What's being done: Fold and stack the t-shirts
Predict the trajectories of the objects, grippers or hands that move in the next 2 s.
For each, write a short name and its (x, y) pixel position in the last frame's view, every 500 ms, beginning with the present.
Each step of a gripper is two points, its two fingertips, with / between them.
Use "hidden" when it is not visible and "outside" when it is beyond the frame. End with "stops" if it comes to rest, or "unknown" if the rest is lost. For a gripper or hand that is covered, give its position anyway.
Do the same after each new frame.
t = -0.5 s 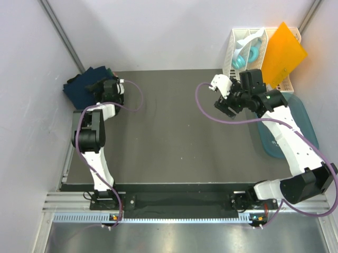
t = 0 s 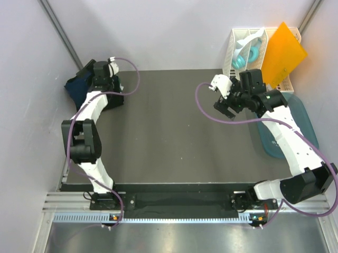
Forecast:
navy blue folded t-shirt: (89, 91) (90, 88) (98, 92) (101, 91) (101, 91)
robot's left gripper: (78, 74)/(92, 86) (90, 91)/(101, 105) (89, 74)/(109, 85) (87, 102)/(109, 106) (87, 104)/(110, 107)
robot's right gripper: (223, 112)/(233, 95) (223, 108)/(234, 91) (222, 114)/(234, 95) (228, 109)/(245, 92) (230, 109)/(248, 94)

